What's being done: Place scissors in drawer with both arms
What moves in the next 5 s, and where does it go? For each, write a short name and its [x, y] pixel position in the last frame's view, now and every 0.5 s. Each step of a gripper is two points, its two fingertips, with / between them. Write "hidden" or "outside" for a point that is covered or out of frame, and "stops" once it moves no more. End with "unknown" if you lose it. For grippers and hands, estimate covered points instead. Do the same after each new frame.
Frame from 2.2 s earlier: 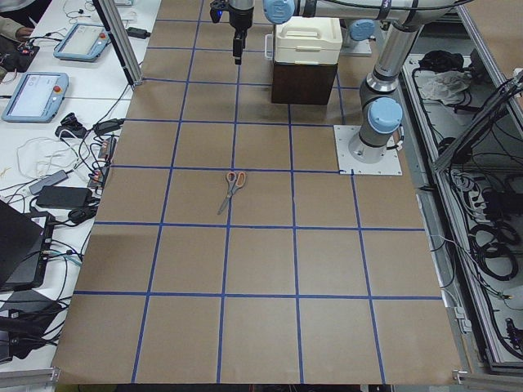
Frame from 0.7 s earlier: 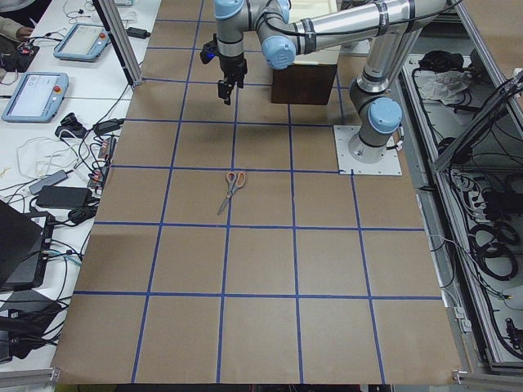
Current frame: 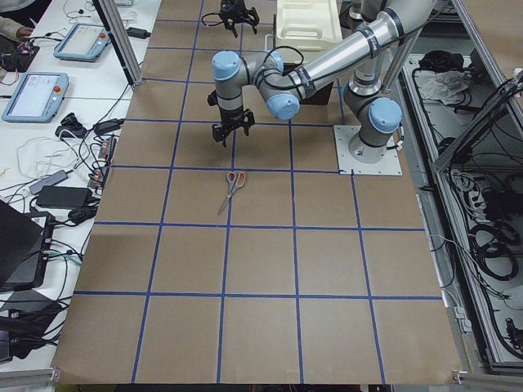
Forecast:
orange-handled scissors: [232, 189] [232, 189] [232, 189] [232, 189] [232, 189] [232, 189] [232, 190] [231, 190] [228, 189] [224, 188] [221, 175]
wooden drawer with white handle: [293, 53] [293, 53] [293, 53] [293, 53] [292, 53] [291, 53] [289, 53] [286, 53] [278, 53] [270, 52] [263, 52]
left gripper: [225, 147]/[248, 136] [225, 171]/[251, 169] [224, 180]/[249, 180] [222, 187]/[246, 189] [222, 191]/[243, 194] [225, 191]/[240, 193] [228, 191]/[237, 192] [229, 191]/[234, 191] [226, 189]/[231, 190] [223, 187]/[228, 188] [220, 174]/[225, 175]
right gripper: [236, 38]/[256, 33] [242, 46]/[262, 40] [245, 49]/[264, 42] [248, 50]/[266, 43] [249, 51]/[267, 44] [249, 52]/[266, 45] [249, 53]/[265, 46] [246, 54]/[261, 47] [238, 53]/[254, 47] [230, 52]/[247, 47] [223, 51]/[240, 47]

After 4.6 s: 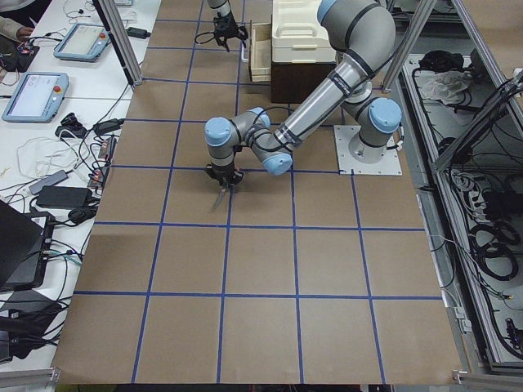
orange-handled scissors: [224, 188] [221, 173] [217, 158] [217, 138] [220, 114] [226, 91] [235, 71] [243, 56] [249, 54] [255, 52] [257, 51]
wooden drawer with white handle: [269, 52] [262, 52] [256, 52] [252, 52] stops
left gripper: [222, 187]/[227, 188] [219, 172]/[224, 173] [216, 158]/[221, 158] [216, 138]/[221, 139] [219, 114]/[224, 114] [225, 91]/[230, 92] [233, 71]/[239, 71] [241, 56]/[246, 57] [247, 54]/[252, 54] [252, 52]/[257, 52] [252, 49]/[261, 49]
right gripper: [229, 52]/[246, 47] [222, 51]/[239, 47] [214, 50]/[233, 47] [210, 45]/[229, 43] [208, 38]/[227, 36] outside outside outside outside outside outside

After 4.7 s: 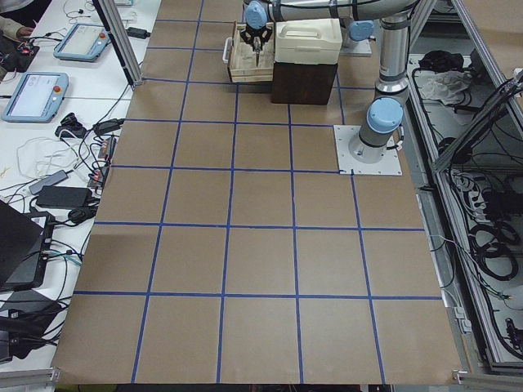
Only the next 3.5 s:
left gripper: [255, 51]/[260, 51] [250, 48]/[261, 48] [245, 46]/[262, 45] [236, 46]/[257, 42] [231, 49]/[250, 40] [240, 55]/[251, 41] [243, 58]/[249, 42] [246, 60]/[248, 44]

